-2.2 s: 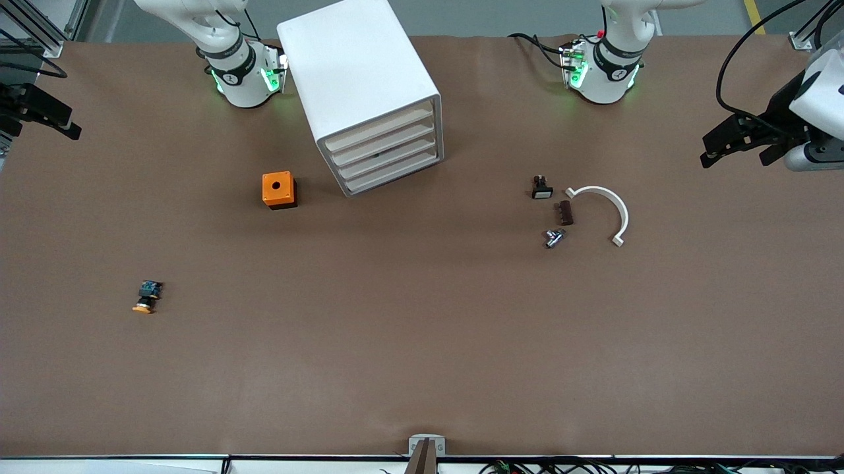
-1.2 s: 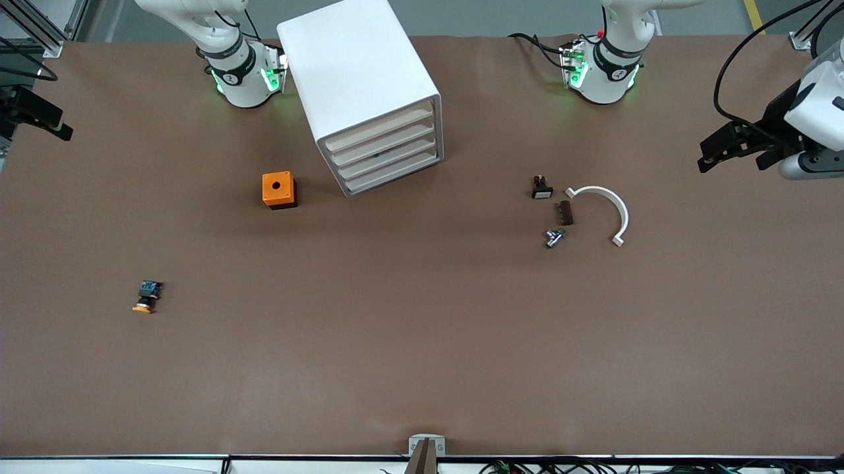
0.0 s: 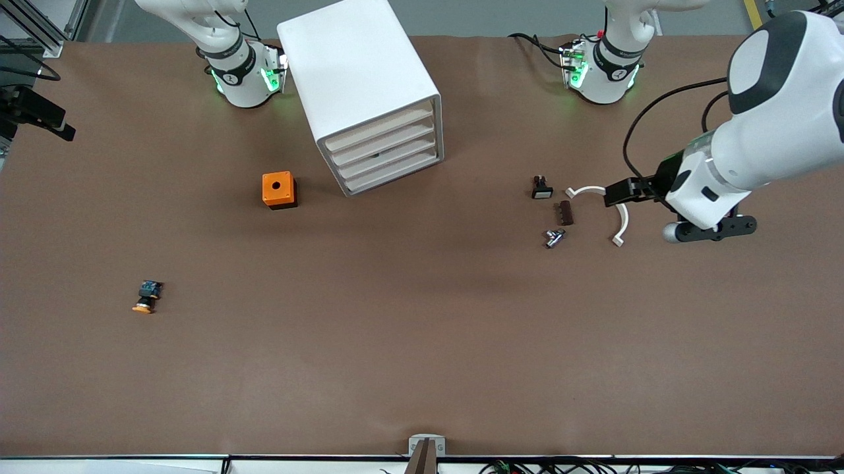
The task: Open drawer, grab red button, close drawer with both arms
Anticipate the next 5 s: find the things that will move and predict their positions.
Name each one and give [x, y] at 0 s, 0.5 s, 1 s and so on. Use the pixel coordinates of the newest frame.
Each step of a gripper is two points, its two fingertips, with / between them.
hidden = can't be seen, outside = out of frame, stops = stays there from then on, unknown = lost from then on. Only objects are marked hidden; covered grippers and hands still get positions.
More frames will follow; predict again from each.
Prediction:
robot's left gripper: [609, 202]/[653, 198] [536, 207]/[580, 199] [517, 216]/[559, 206] [508, 218]/[549, 205] [494, 225]/[531, 203] [494, 230]/[519, 195] [501, 238]/[516, 198] [480, 232]/[493, 194] [473, 237]/[481, 197] [474, 242]/[476, 202] [483, 249]/[483, 209]

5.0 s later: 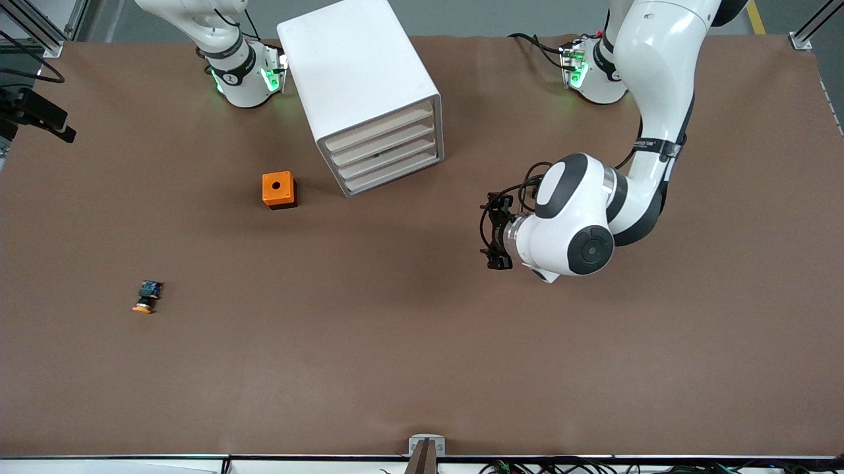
white drawer: [365, 93] [365, 93] [365, 93] [365, 93] [365, 93] [365, 93] [365, 93] [365, 93] [365, 93] [373, 112] [382, 134]
red push button: hidden hidden hidden hidden hidden hidden hidden hidden hidden [396, 126] [405, 146]
robot's left gripper: [483, 248]/[483, 208] [467, 242]/[464, 203] [442, 235]/[438, 199] [418, 222]/[416, 197] [398, 181]/[400, 162] [405, 154]/[407, 137] [411, 145]/[412, 130] [408, 133]/[408, 121] [407, 122]/[407, 118] [413, 131]/[413, 129] [435, 166]/[434, 164]
robot's right gripper: [17, 134]/[72, 138] [17, 134]/[71, 138] [17, 134]/[71, 138] [17, 134]/[71, 138] [17, 134]/[71, 138] [18, 134]/[72, 138] [18, 134]/[72, 138] [17, 132]/[71, 136] [24, 150]/[79, 155] [53, 186]/[104, 189] [65, 190]/[115, 197]

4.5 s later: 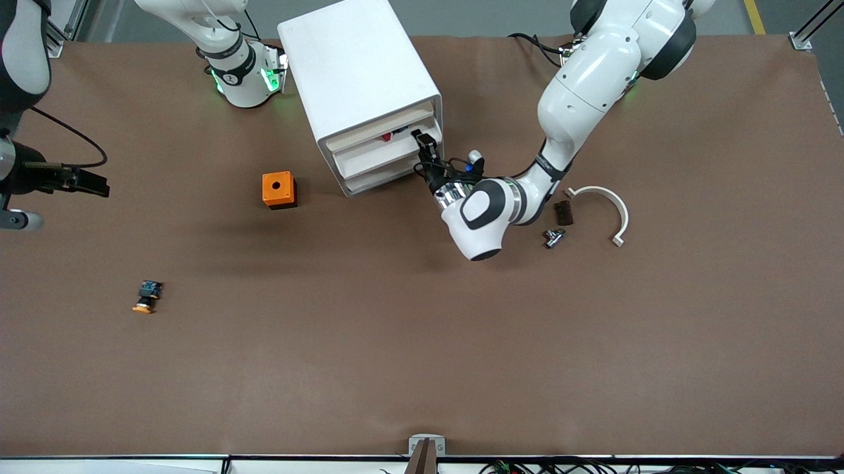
white drawer: [373, 113] [383, 135] [392, 157] stops
red push button: [396, 126] [406, 148] [415, 169] [415, 169] [415, 169] [415, 169] [415, 169] [415, 169] [415, 169] [417, 169] [410, 178]
robot's left gripper: [414, 132]/[414, 131] [436, 169]/[436, 167] [445, 182]/[445, 174] [451, 214]/[457, 187] [457, 238]/[475, 204] [474, 254]/[499, 225] [493, 275]/[522, 251] [492, 287]/[521, 263] stops
robot's right gripper: [54, 188]/[105, 191] [68, 190]/[117, 197] [141, 178]/[181, 199] [249, 169]/[287, 192] [325, 162]/[359, 185] [383, 156]/[413, 180] [402, 156]/[432, 178] [400, 156]/[429, 177] [401, 155]/[429, 177] [412, 160]/[425, 170] [415, 166]/[427, 175]

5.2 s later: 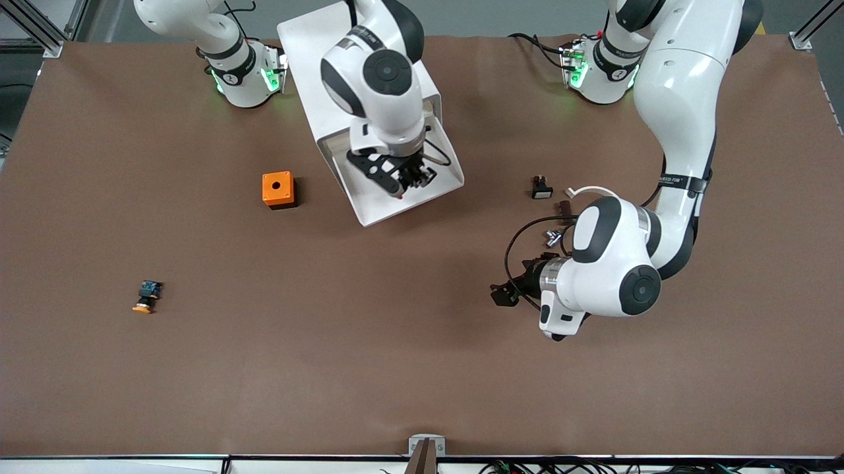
white drawer: [392, 157] [392, 157] [392, 157] [392, 157] [392, 157] [389, 152] [382, 135] [374, 115] [368, 99] stops
red push button: [406, 183] [331, 233] [250, 274] [201, 295] [190, 298] stops
robot's left gripper: [493, 289]/[523, 266] [483, 284]/[514, 263] [458, 271]/[492, 252] [430, 257]/[464, 239] [411, 239]/[446, 225] [394, 219]/[428, 206] [379, 201]/[412, 187] [370, 185]/[402, 171] [366, 175]/[397, 159] [361, 168]/[391, 151] [375, 187]/[408, 171]
robot's right gripper: [406, 172]/[418, 182] [328, 220]/[344, 226] [243, 263]/[259, 267] [199, 286]/[214, 289] [187, 288]/[201, 291] [184, 288]/[198, 291] [182, 287]/[196, 290] [171, 286]/[204, 291] [148, 270]/[184, 275] [100, 234]/[143, 236] [72, 222]/[119, 223]

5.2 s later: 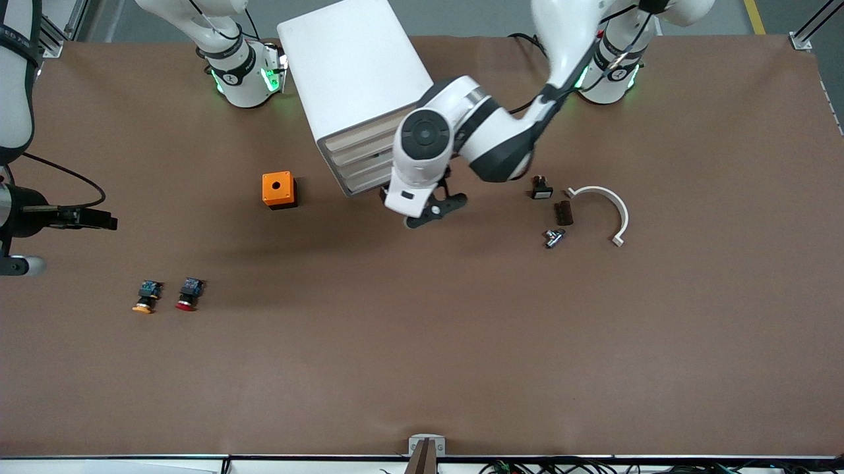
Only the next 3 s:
robot's left gripper: [396, 198]/[431, 182] [518, 199]/[564, 190] [650, 181]/[698, 180] [723, 190]/[776, 190] [728, 205]/[783, 208] [698, 205]/[754, 206] [714, 205]/[771, 204]
robot's right gripper: [67, 223]/[114, 224] [47, 221]/[96, 223] [31, 194]/[83, 196] [11, 159]/[66, 162] [10, 130]/[64, 132] [30, 130]/[85, 128] [31, 136]/[86, 134]

